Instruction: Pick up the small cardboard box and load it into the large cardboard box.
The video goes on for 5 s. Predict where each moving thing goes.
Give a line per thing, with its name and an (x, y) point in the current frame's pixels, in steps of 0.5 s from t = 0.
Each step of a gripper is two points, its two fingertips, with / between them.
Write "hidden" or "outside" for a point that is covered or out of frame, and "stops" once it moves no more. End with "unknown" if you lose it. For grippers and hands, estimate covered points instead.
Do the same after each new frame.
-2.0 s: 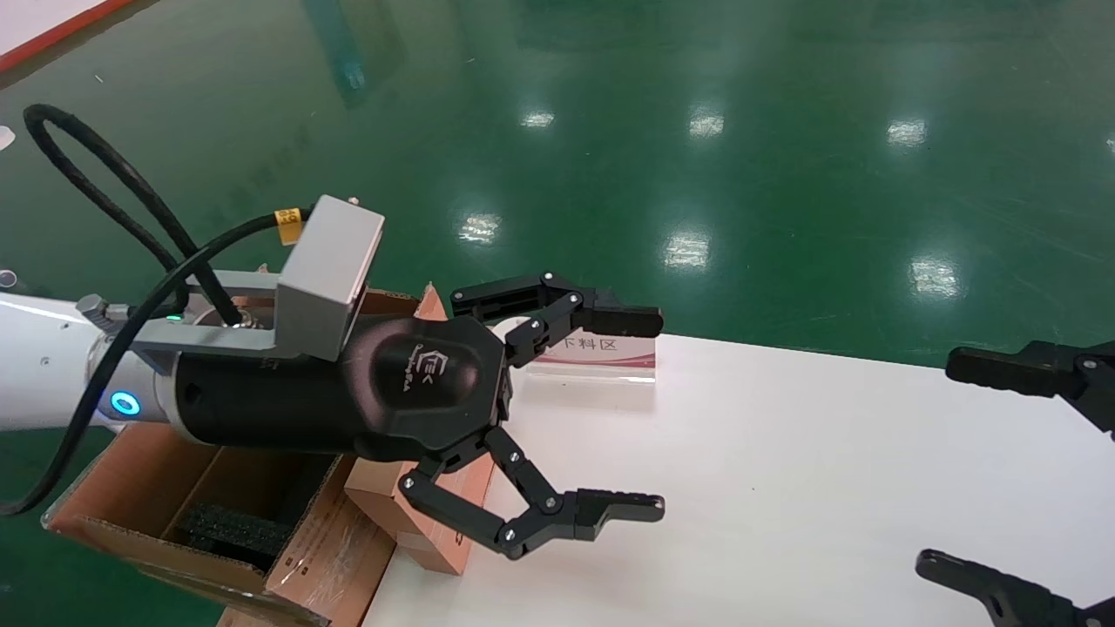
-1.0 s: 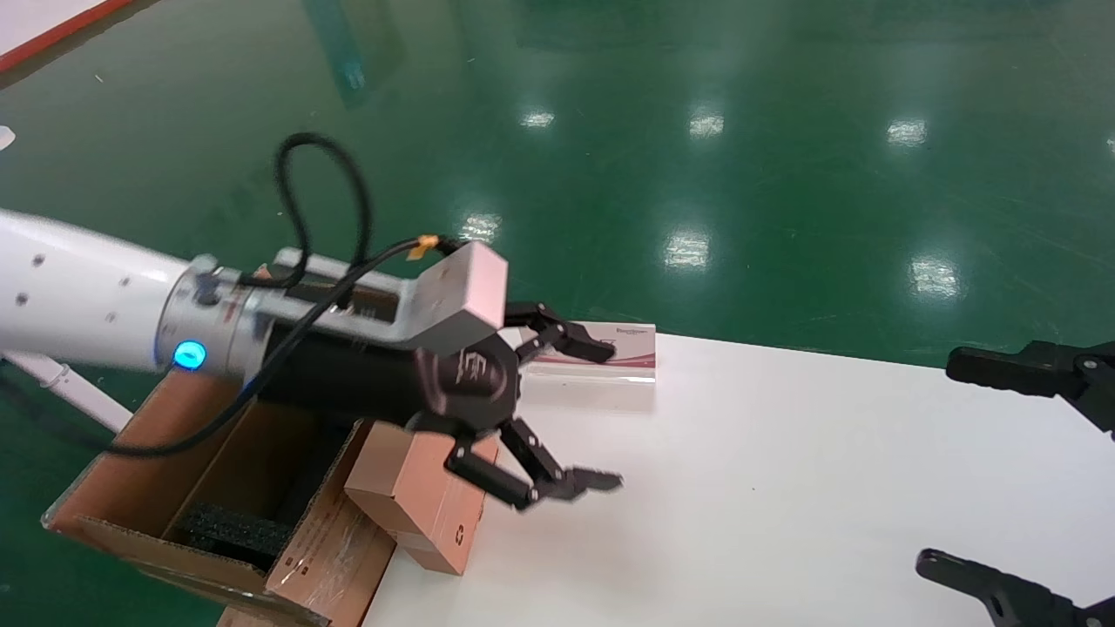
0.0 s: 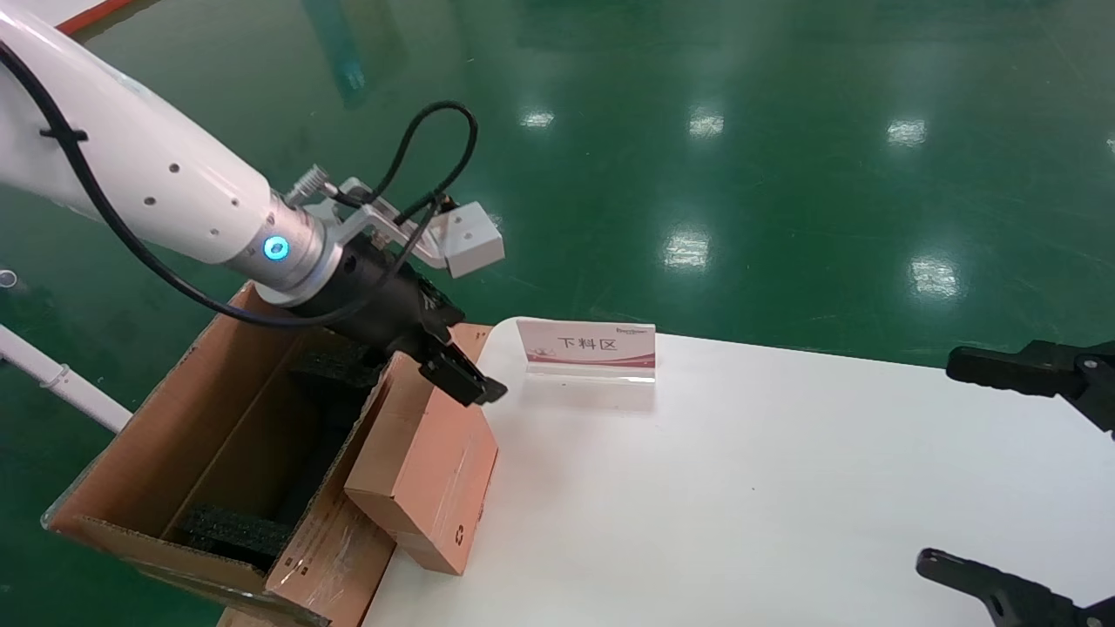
small cardboard box: (423, 460) (423, 460) (423, 460) (423, 460) (423, 459) (422, 458) (422, 457) (426, 443) (418, 356) (368, 226) (258, 287)
robot's left gripper: (497, 395)/(471, 333) (451, 402)/(424, 342) (427, 436)/(399, 376) (425, 462)/(398, 402) (426, 463)/(398, 404) (426, 463)/(400, 409) (424, 456)/(407, 421) (424, 443)/(413, 422) (424, 346)/(411, 328) (315, 202)/(299, 184) (215, 265)/(199, 248)
robot's right gripper: (930, 571)/(949, 361) (930, 571)/(949, 361) (930, 571)/(949, 361) (930, 571)/(949, 361) (930, 571)/(950, 360) (928, 568)/(948, 362) (912, 541)/(930, 375) (893, 490)/(904, 406) (890, 456)/(893, 434) (890, 450)/(892, 440) (890, 467)/(896, 424)

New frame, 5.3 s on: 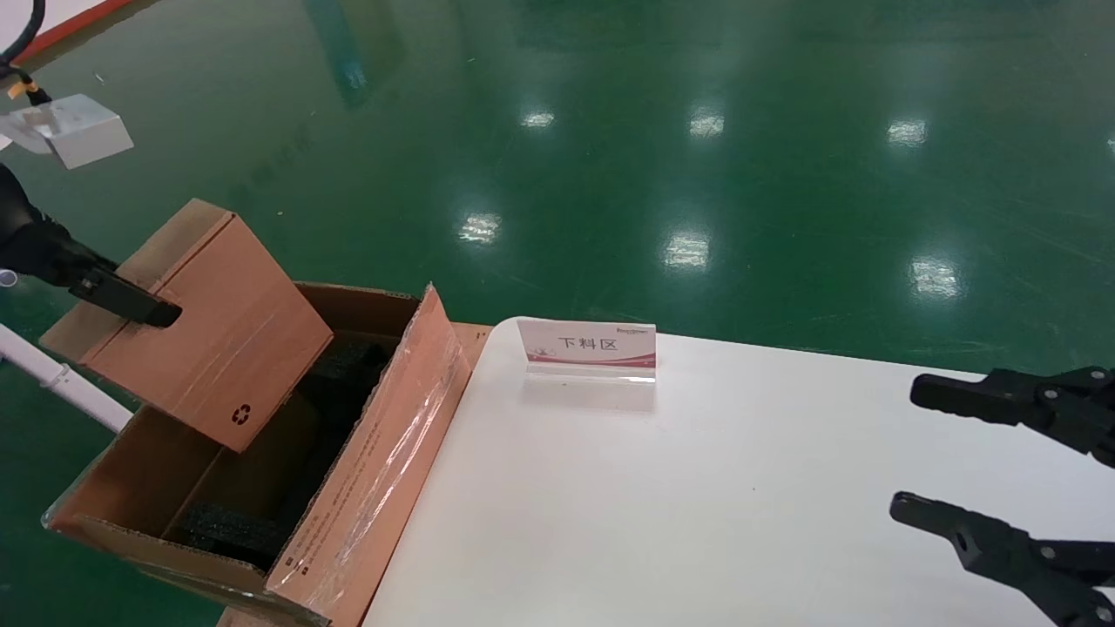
small cardboard box: (192, 324) (202, 387) (179, 392) (179, 398) (178, 404) (180, 394) (185, 391) (196, 398) (204, 405) (208, 410) (213, 416)
robot's left gripper: (195, 321)/(179, 306) (203, 370)/(186, 357) (188, 375)/(170, 363) (186, 380)/(167, 368) (186, 382)/(167, 370) (189, 374)/(169, 363) (194, 365)/(177, 357) (200, 373)/(185, 366) (212, 386)/(198, 378) (211, 398)/(197, 390) (212, 400)/(194, 390)
robot's right gripper: (894, 492)/(905, 404) (912, 542)/(930, 374) (928, 569)/(948, 362) stops

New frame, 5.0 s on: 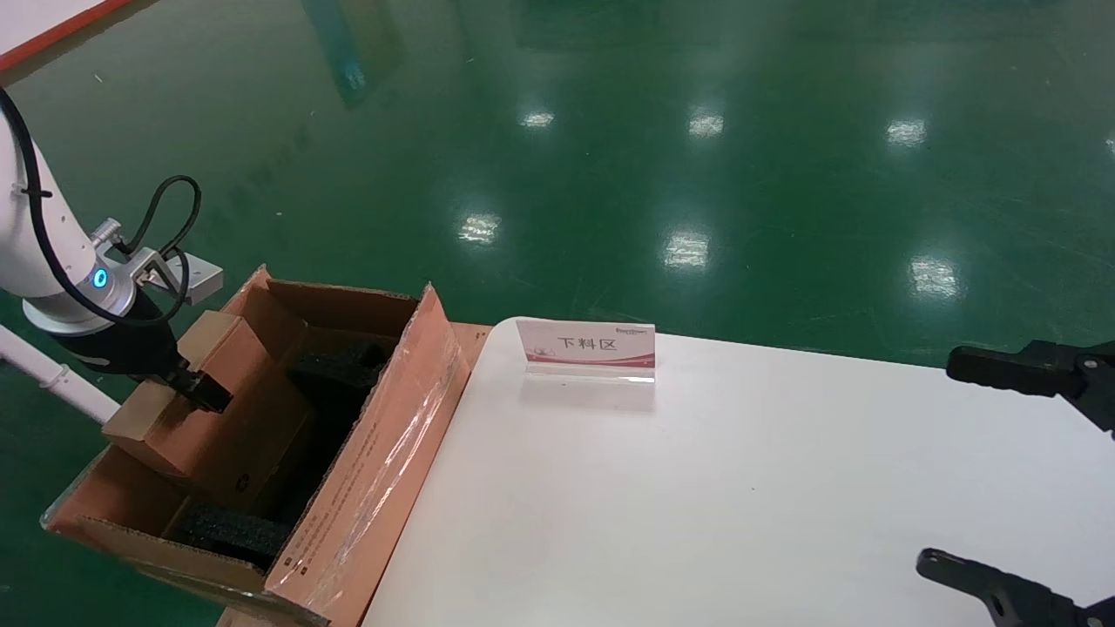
small cardboard box: (213, 416) (284, 477) stops
robot's left gripper: (212, 400)/(194, 390) (223, 398)/(188, 379) (296, 353)/(251, 321) (380, 326)/(336, 285) (453, 350)/(417, 300) (555, 410)/(533, 341) (639, 469)/(628, 371) (668, 507)/(669, 367) (652, 513)/(657, 353) stops

